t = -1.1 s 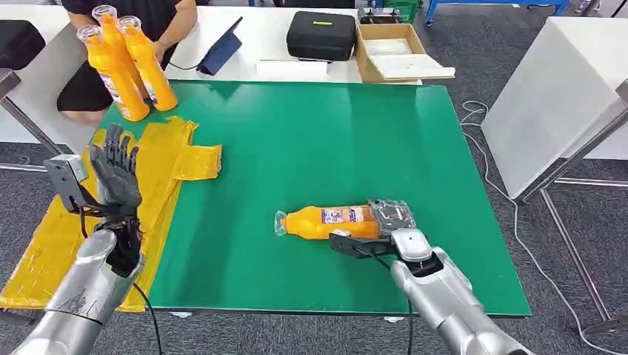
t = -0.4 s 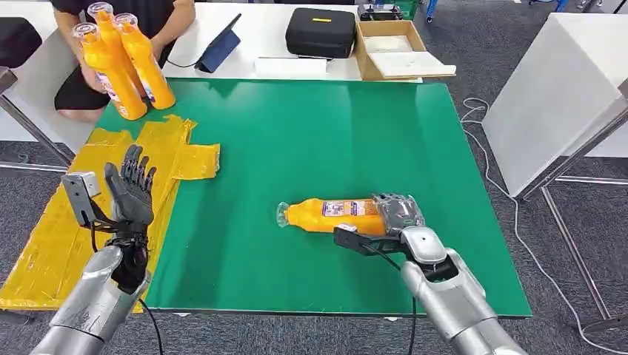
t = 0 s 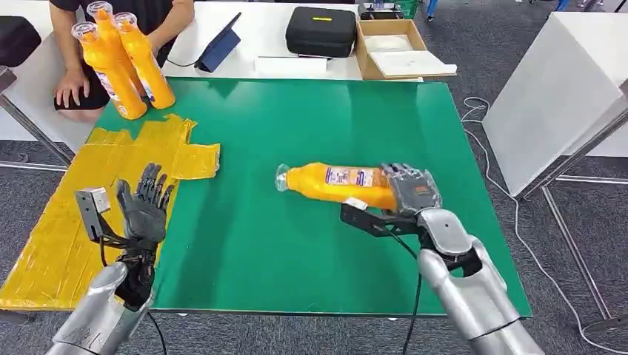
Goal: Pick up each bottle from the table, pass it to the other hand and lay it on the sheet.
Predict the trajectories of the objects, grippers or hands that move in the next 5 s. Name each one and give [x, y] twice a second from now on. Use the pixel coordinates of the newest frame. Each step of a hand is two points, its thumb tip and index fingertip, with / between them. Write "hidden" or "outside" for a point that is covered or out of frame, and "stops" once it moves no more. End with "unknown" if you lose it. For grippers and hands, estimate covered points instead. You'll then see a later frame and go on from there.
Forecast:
orange juice bottle: [343, 184] [338, 147] [309, 146] [269, 152] [247, 157] [224, 165] [194, 176] [178, 182] [175, 184] [173, 185] [169, 184]
left robot hand: [121, 180]/[151, 164] [167, 195]/[179, 177] [187, 194]/[195, 171] [212, 190]/[204, 167] [225, 185]/[205, 167] [221, 180]/[196, 159] [212, 177]/[183, 147] [206, 176]/[176, 144] [203, 177]/[178, 149] [200, 177]/[180, 153] [197, 176]/[178, 152]
right robot hand: [379, 204]/[383, 165] [379, 175]/[382, 127] [355, 174]/[355, 127] [318, 179]/[318, 135] [296, 184]/[297, 145] [274, 192]/[278, 153] [244, 205]/[250, 165] [229, 215]/[234, 175] [227, 217]/[232, 177] [225, 219]/[231, 179] [221, 228]/[230, 179]

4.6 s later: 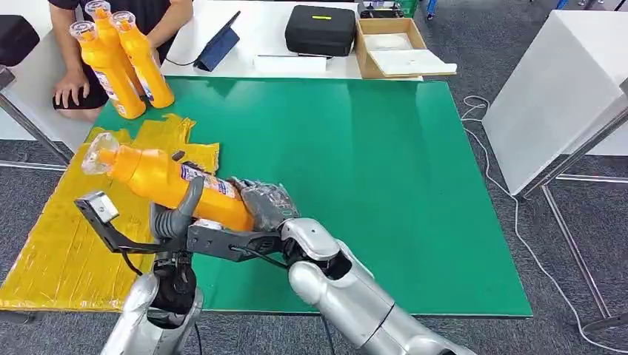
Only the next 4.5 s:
orange juice bottle: [173, 185] [168, 184] [159, 184] [134, 196] [130, 214] [149, 213] [158, 214] [146, 211] [91, 146] [35, 80]
left robot hand: [199, 177]/[181, 154] [196, 175]/[177, 151] [186, 177]/[170, 151] [157, 203]/[151, 167] [152, 229]/[150, 185] [175, 238]/[162, 190] [159, 214]/[164, 172] [127, 181]/[163, 147] [148, 170]/[176, 133] [170, 159]/[189, 120]
right robot hand: [225, 220]/[231, 179] [220, 229]/[230, 179] [234, 225]/[252, 174] [327, 205]/[347, 155] [363, 202]/[385, 153] [365, 210]/[387, 159] [383, 207]/[397, 150] [401, 198]/[405, 134] [392, 187]/[391, 127] [382, 177]/[378, 120]
human hand on the left: [86, 95]/[77, 105] [86, 95]/[77, 105] [86, 95]/[76, 105] [86, 95]/[76, 105] [87, 95]/[77, 105] [80, 102]/[70, 112] [95, 144]/[81, 162] [118, 183]/[100, 209] [98, 125]/[92, 147] [78, 67]/[83, 85]

